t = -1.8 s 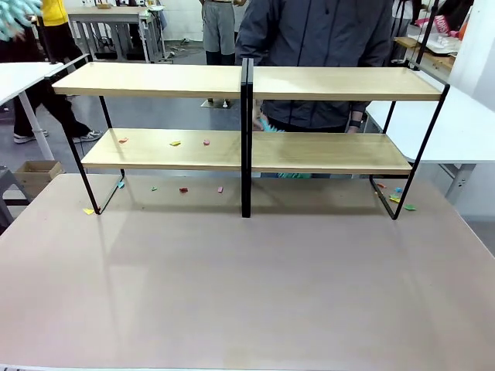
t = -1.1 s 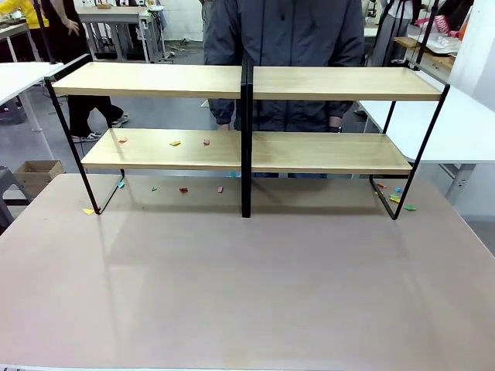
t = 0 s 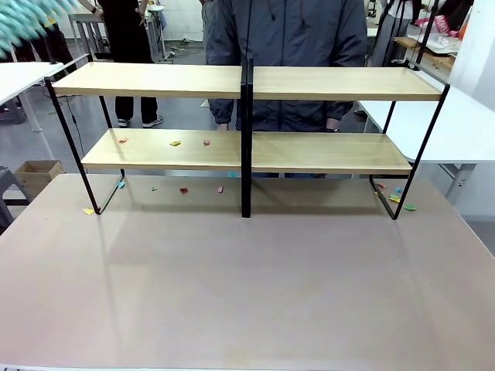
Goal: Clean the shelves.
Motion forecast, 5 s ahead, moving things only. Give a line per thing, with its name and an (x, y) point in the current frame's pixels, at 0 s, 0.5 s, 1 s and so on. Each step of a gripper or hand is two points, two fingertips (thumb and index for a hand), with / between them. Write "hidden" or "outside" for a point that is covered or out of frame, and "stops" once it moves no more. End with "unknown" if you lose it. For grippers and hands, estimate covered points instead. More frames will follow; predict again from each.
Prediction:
turquoise microfiber duster: (12, 19) (16, 57) (20, 95) (24, 132) (29, 170) (33, 208) (21, 184) (12, 158) (14, 162) (23, 172) (81, 182)
turquoise microfiber duster: (230, 158) (228, 159) (225, 160) (223, 161) (221, 162) (219, 163) (202, 164) (171, 165) (141, 164) (127, 165) (141, 161)
hand on the left: (226, 135)/(223, 142) (223, 134)/(219, 140) (221, 133)/(216, 137) (218, 131)/(212, 135) (216, 130)/(209, 132) (213, 129)/(206, 130) (203, 128)/(194, 128) (183, 128)/(175, 125) (166, 128)/(157, 125) (157, 129)/(147, 128) (166, 129)/(156, 127)
robot's left gripper: outside outside outside outside outside outside outside outside outside outside (1, 227)/outside

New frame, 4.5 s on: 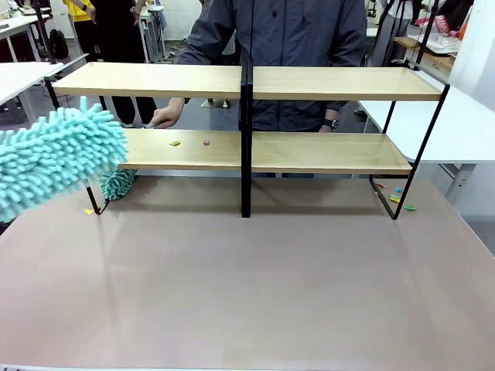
turquoise microfiber duster: (23, 172) (81, 182) (148, 157) (161, 155) (173, 153) (186, 151) (147, 149) (108, 147) (77, 144) (81, 143) (104, 167)
turquoise microfiber duster: (127, 165) (141, 161) hidden hidden hidden (230, 159) (230, 159) (229, 159) (228, 159) (230, 159) hidden
orange paper scrap: (123, 141) hidden hidden hidden hidden hidden hidden hidden hidden (69, 202) (69, 202)
yellow paper scrap: (176, 143) hidden hidden hidden hidden hidden hidden hidden hidden (110, 202) (110, 202)
pink paper scrap: (207, 142) (207, 142) hidden hidden hidden hidden hidden hidden hidden (73, 206) (73, 206)
hand on the left: (157, 129)/(147, 128) (166, 129)/(156, 127) outside outside outside (229, 134)/(226, 141) outside outside outside (228, 134)/(225, 141) (238, 134)/(235, 141)
hand on the right: (318, 139)/(320, 148) (319, 139)/(321, 148) (318, 139)/(320, 148) (316, 140)/(319, 149) (314, 141)/(317, 150) (312, 142)/(316, 151) (314, 143)/(317, 152) (315, 144)/(318, 152) (315, 145)/(318, 153) (315, 142)/(318, 151) (329, 143)/(332, 151)
robot's left gripper: outside (1, 227)/outside (109, 191)/(107, 192) (163, 186)/(159, 187) (177, 175)/(173, 176) (166, 183)/(161, 183) (132, 172)/(127, 173) (95, 175)/(89, 176) (57, 172)/(50, 171) (62, 172)/(55, 171) (73, 194)/(68, 194)

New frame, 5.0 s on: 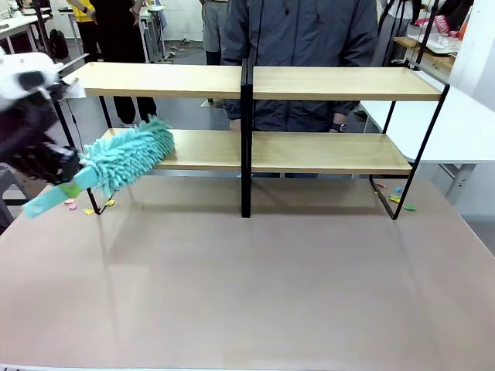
turquoise microfiber duster: (104, 167) (49, 185) (15, 94) (8, 49) (15, 90) (24, 138) (33, 185) (50, 272) (102, 229) (112, 236) (120, 250)
robot's left gripper: (73, 194)/(68, 194) outside outside outside outside outside outside outside (7, 248)/(10, 250) (23, 249)/(28, 254) (26, 243)/(32, 250)
robot's right gripper: outside outside outside outside outside outside (451, 94)/(434, 82) (400, 181)/(387, 149) (400, 175)/(386, 142) stops

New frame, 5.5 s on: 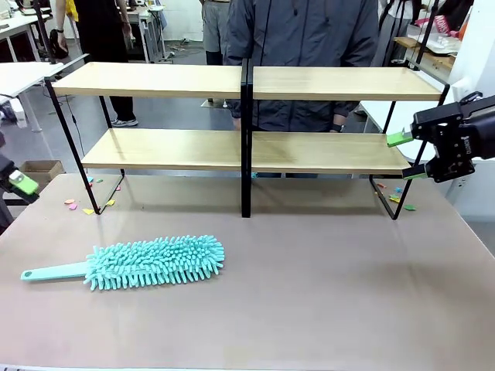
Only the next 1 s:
robot's left gripper: (31, 191)/(34, 200) outside/(19, 171) (2, 119)/(46, 162)
robot's right gripper: (402, 176)/(388, 144) (399, 167)/(389, 132) (418, 124)/(438, 71)

